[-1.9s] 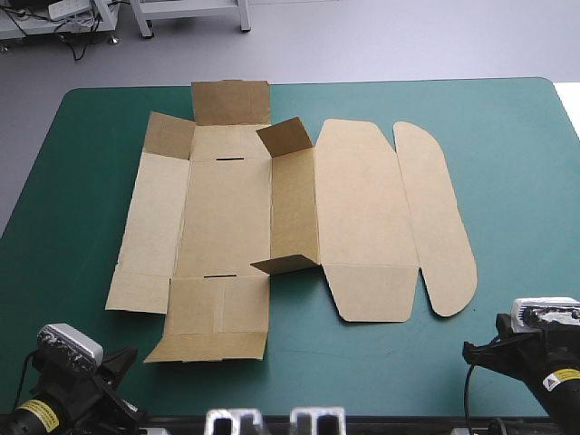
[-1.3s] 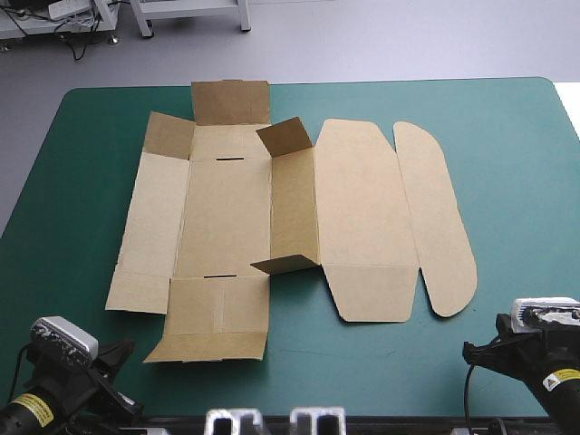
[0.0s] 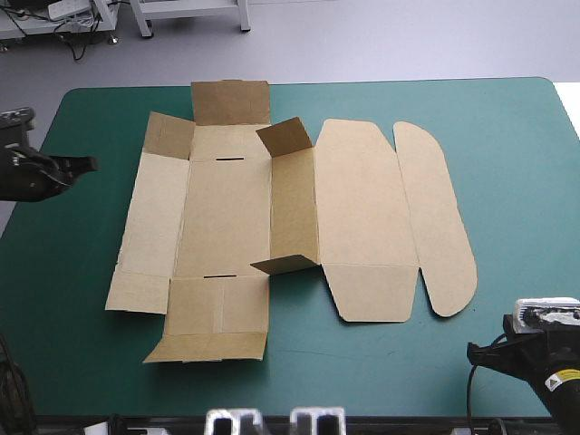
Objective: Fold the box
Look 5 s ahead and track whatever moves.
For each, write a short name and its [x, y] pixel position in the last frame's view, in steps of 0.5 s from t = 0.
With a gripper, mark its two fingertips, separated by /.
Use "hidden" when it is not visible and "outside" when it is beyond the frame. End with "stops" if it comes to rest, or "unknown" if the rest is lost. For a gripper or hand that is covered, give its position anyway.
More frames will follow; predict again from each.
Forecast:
brown cardboard box: [285, 216] [285, 216] [285, 216] [286, 216] [292, 218] [302, 223] [313, 231] [333, 257] [327, 270] [318, 276] [314, 281]
left gripper: [69, 178]/[72, 184] [58, 175]/[56, 210] [121, 212]/[100, 230] [161, 231]/[127, 239] [173, 224]/[145, 230] [179, 209]/[163, 213] [189, 195]/[184, 196] [222, 185]/[219, 182] [268, 172]/[267, 167] [293, 165]/[293, 163] [284, 171]/[283, 175]
right gripper: [505, 316]/[511, 315] [505, 316]/[511, 315] [505, 316]/[511, 315] [505, 316]/[511, 315] [504, 317]/[510, 316] [502, 317]/[508, 316] [500, 317]/[506, 317] [499, 319]/[506, 318] [499, 320]/[506, 319] [499, 298]/[505, 296] [497, 244]/[502, 241]

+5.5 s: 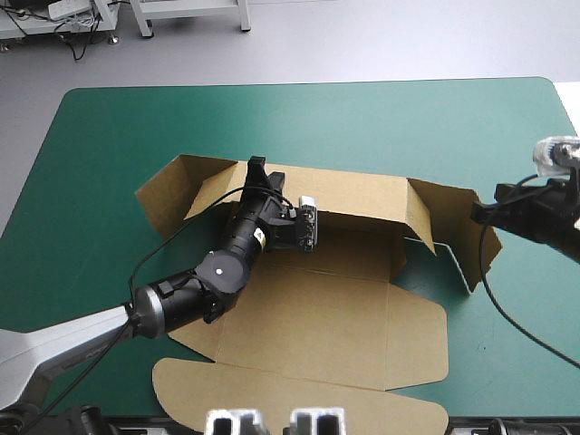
brown cardboard box: [311, 285] [308, 285] [302, 285] [301, 289] [302, 290] [302, 290] [302, 290] [304, 289] [309, 287] [317, 286] [324, 286]
left gripper: [275, 176]/[273, 188] [271, 176]/[269, 188] [268, 171]/[266, 184] [277, 171]/[275, 183] [281, 172]/[279, 184] [282, 172]/[281, 184] [283, 172]/[281, 183] [283, 170]/[282, 182] [286, 170]/[285, 182] [290, 171]/[289, 182] [299, 171]/[300, 185]
right gripper: [496, 190]/[499, 186] [460, 178]/[463, 179] [437, 177]/[439, 180] [425, 210]/[427, 215] [419, 229]/[423, 233] [415, 246]/[430, 239] [408, 250]/[427, 237] [397, 243]/[415, 232] [395, 231]/[411, 224] [398, 217]/[411, 214] [400, 207]/[412, 207]

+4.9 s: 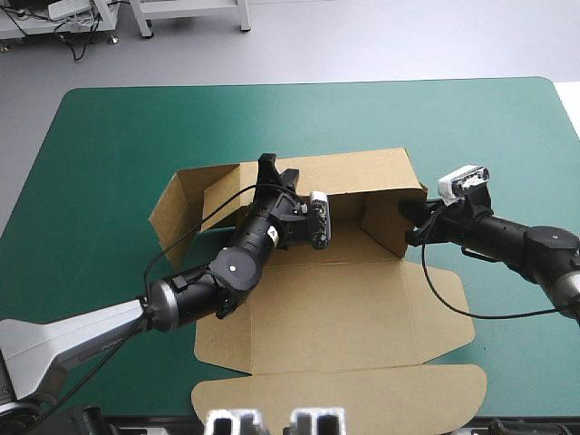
brown cardboard box: [323, 285] [327, 288] [331, 290] [336, 288] [335, 281] [337, 278] [343, 284] [344, 288] [344, 288] [339, 282] [327, 271]
left gripper: [293, 171]/[292, 183] [319, 170]/[323, 191] [346, 170]/[354, 200] [270, 96]/[275, 115] [159, 113]/[164, 121] [99, 153]/[104, 155] [100, 175]/[106, 177] [97, 179]/[101, 182] [88, 187]/[91, 192] [80, 187]/[83, 194] [75, 182]/[77, 188]
right gripper: [400, 207]/[411, 207] [401, 206]/[413, 206] [403, 206]/[414, 206] [409, 200]/[419, 202] [416, 190]/[425, 193] [411, 182]/[419, 184] [393, 181]/[404, 183] [391, 179]/[407, 180] [400, 170]/[417, 169] [401, 169]/[418, 167] [394, 175]/[408, 173]

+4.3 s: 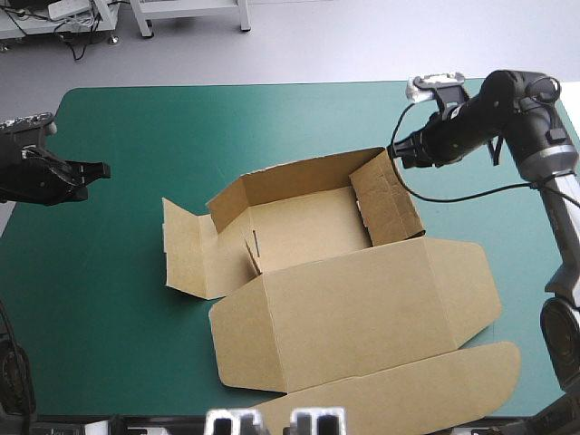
brown cardboard box: [344, 288] [333, 276] [322, 265] [296, 227] [283, 212] [279, 197] [283, 196] [291, 201] [295, 201] [292, 201] [288, 198]
left gripper: [83, 190]/[86, 197] [77, 184]/[80, 191] [72, 179]/[74, 186] [83, 152]/[85, 158] [127, 128]/[129, 134] [142, 122]/[143, 130] [160, 120]/[161, 127] [182, 119]/[182, 126] [193, 122]/[193, 130] [197, 122]/[197, 130] [199, 123]/[199, 131]
right gripper: [404, 166]/[422, 164] [398, 172]/[413, 170] [391, 178]/[403, 177] [388, 150]/[399, 150] [372, 128]/[384, 129] [366, 115]/[379, 118] [354, 111]/[368, 113] [342, 111]/[356, 112] [341, 110]/[355, 112] stops

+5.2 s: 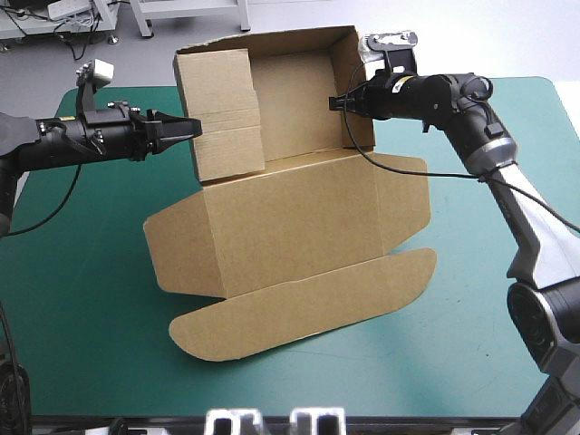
brown cardboard box: [285, 194] [276, 198] [268, 202] [267, 218] [278, 252] [283, 278] [281, 286] [289, 285] [304, 283] [298, 285] [299, 275]
left gripper: [200, 123]/[200, 131] [187, 128]/[183, 137] [175, 133]/[166, 142] [175, 145]/[165, 153] [198, 170]/[190, 172] [214, 193]/[208, 193] [218, 204]/[212, 204] [228, 209]/[209, 207] [249, 218]/[201, 210] [254, 211]/[204, 207] [252, 195]/[204, 191]
right gripper: [336, 107]/[351, 110] [328, 113]/[342, 115] [319, 119]/[333, 120] [322, 134]/[335, 135] [343, 165]/[352, 165] [353, 191]/[360, 191] [348, 202]/[355, 202] [342, 200]/[357, 198] [337, 191]/[364, 187] [342, 182]/[370, 177] [342, 164]/[372, 159]

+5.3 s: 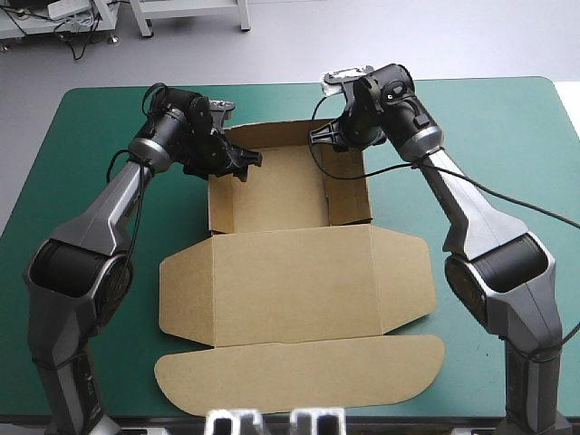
brown cardboard box: [296, 274] [294, 259] [294, 259] [294, 259] [293, 260] [317, 262] [441, 264] [472, 265] stops
left gripper: [244, 181]/[202, 179] [235, 162]/[198, 160] [197, 101]/[175, 101] [110, 101]/[120, 120] [90, 272]/[96, 277] [87, 318]/[93, 323] [78, 311]/[84, 315] [75, 310]/[81, 314] [70, 308]/[76, 312] [76, 317]/[82, 320] [80, 323]/[86, 325]
right gripper: [339, 152]/[370, 149] [346, 149]/[372, 144] [356, 115]/[381, 113] [374, 112]/[398, 116] [351, 155]/[373, 154] [385, 171]/[394, 169] [545, 195]/[551, 195] [571, 214]/[578, 213] outside outside [526, 263]/[546, 254]

